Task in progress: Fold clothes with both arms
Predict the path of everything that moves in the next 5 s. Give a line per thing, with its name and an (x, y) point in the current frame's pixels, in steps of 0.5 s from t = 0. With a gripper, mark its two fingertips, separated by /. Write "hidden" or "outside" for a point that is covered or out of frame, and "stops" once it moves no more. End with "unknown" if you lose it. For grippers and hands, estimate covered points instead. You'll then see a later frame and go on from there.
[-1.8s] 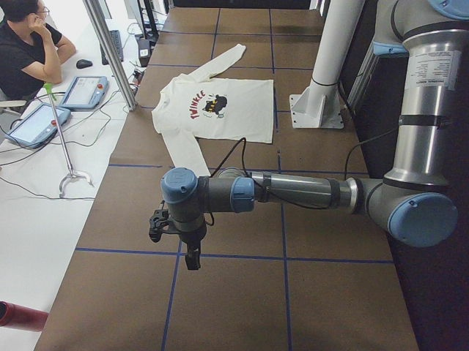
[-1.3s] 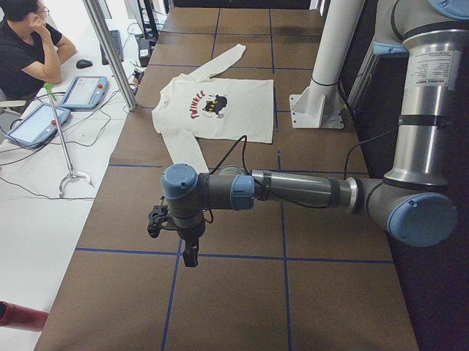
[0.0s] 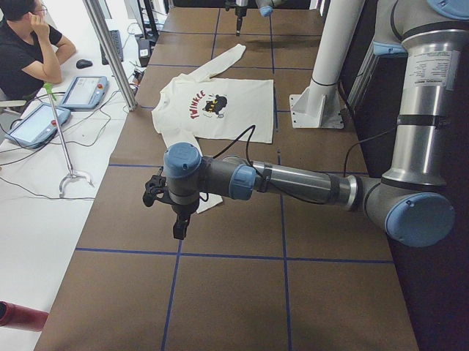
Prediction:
robot's right gripper: (238, 37)/(239, 32) (241, 47)/(242, 41) (242, 49)/(243, 43) (243, 50)/(243, 46) (243, 50)/(244, 48) (243, 49)/(243, 48) (230, 44)/(230, 44) (206, 42)/(206, 42) (186, 54)/(186, 54) (194, 78)/(194, 78) (202, 89)/(201, 89)

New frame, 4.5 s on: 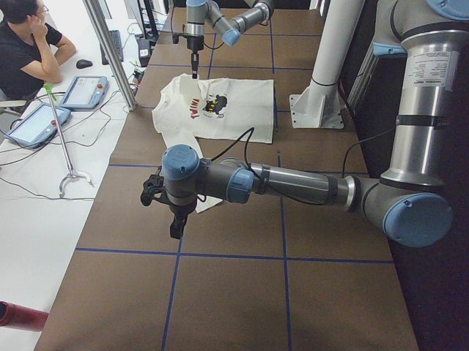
robot's left gripper: (180, 234)/(189, 209) (180, 235)/(189, 210) (180, 235)/(189, 210) (178, 240)/(187, 215) (176, 231)/(180, 207) (195, 212)/(193, 192) (211, 205)/(206, 187) (211, 211)/(207, 193) (209, 213)/(205, 196) (211, 214)/(207, 197) (211, 212)/(208, 198)
robot's right gripper: (195, 79)/(195, 79) (202, 90)/(202, 90) (201, 107)/(201, 106) (198, 114)/(198, 110) (203, 104)/(204, 95) (209, 73)/(209, 63) (212, 53)/(212, 45) (214, 48)/(215, 40) stops

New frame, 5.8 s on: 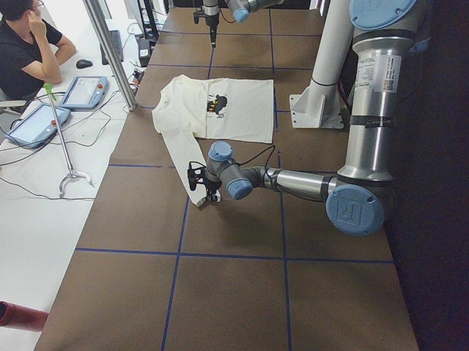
cream long-sleeve shirt: (208, 118) (209, 116) (210, 114) (211, 110) stops
robot's left gripper: (209, 199)/(209, 198) (203, 178)/(203, 177) (189, 131)/(189, 131) (189, 70)/(189, 70) (195, 63)/(195, 62) (207, 69)/(207, 68) (211, 77)/(209, 65) (211, 87)/(210, 74) (218, 107)/(220, 93) (222, 111)/(225, 96) (223, 110)/(225, 95)
robot's right gripper: (215, 48)/(215, 40) (216, 47)/(216, 39) (221, 39)/(221, 31) (225, 35)/(225, 28) (225, 35)/(225, 28) (224, 35)/(225, 28) (223, 36)/(224, 29) (223, 42)/(225, 36) (236, 60)/(238, 54) (261, 77)/(263, 70) (271, 86)/(272, 78)

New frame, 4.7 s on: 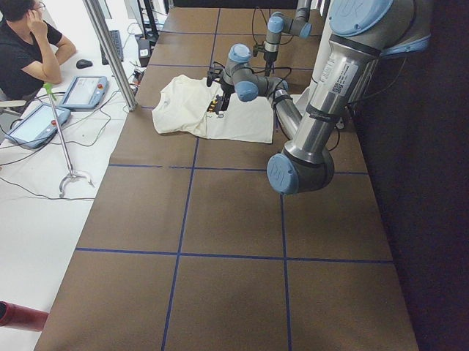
robot's left gripper: (222, 110)/(225, 95) (223, 110)/(225, 94) (223, 110)/(225, 95) (223, 111)/(225, 95) (223, 112)/(225, 97) (228, 121)/(229, 106) (255, 133)/(251, 120) (265, 145)/(260, 134) (271, 147)/(266, 136) stops

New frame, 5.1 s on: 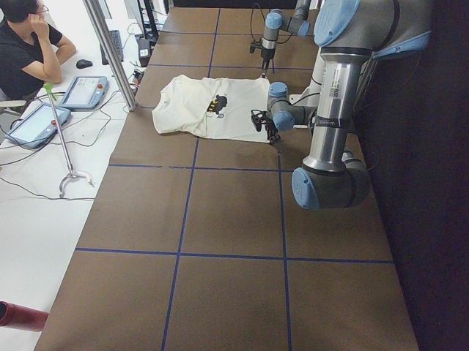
cream long-sleeve shirt: (214, 109) (214, 108) (214, 107) (217, 106) (228, 107) (240, 108) (232, 109) (225, 110) (219, 110) (216, 110) (214, 110)
robot's left gripper: (272, 144)/(269, 139) (270, 141)/(269, 139) (269, 138)/(269, 138) (276, 131)/(276, 131) (298, 123)/(298, 122) (304, 121)/(304, 121) (284, 114)/(284, 114) (256, 113)/(256, 113) (238, 115)/(238, 114) (216, 123)/(216, 123) (201, 131)/(201, 131)
robot's right gripper: (264, 78)/(264, 78) (264, 78)/(264, 78) (264, 78)/(264, 78) (268, 74)/(268, 74) (283, 67)/(283, 67) (289, 63)/(289, 63) (271, 67)/(271, 66) (244, 65)/(244, 65) (222, 63)/(222, 63) (204, 66)/(204, 66) (196, 70)/(197, 70)

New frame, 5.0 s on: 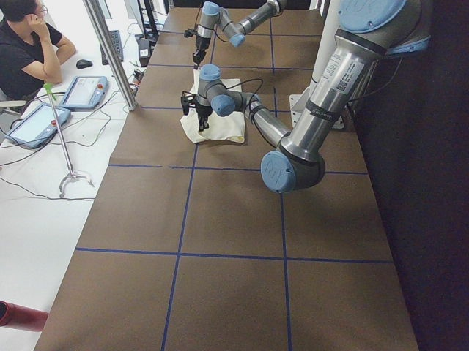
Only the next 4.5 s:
robot's left gripper: (202, 131)/(202, 131) (194, 132)/(194, 132) (191, 136)/(191, 136) (191, 137)/(191, 136) (191, 137)/(190, 132) (193, 132)/(190, 118) (195, 127)/(192, 113) stops
robot's right gripper: (197, 69)/(197, 69) (195, 73)/(195, 73) (193, 75)/(193, 75) (193, 75)/(193, 75) (193, 76)/(194, 75) (197, 76)/(202, 72) (222, 78)/(226, 74) (234, 82)/(237, 77) (236, 83)/(238, 80) (237, 81)/(237, 81)

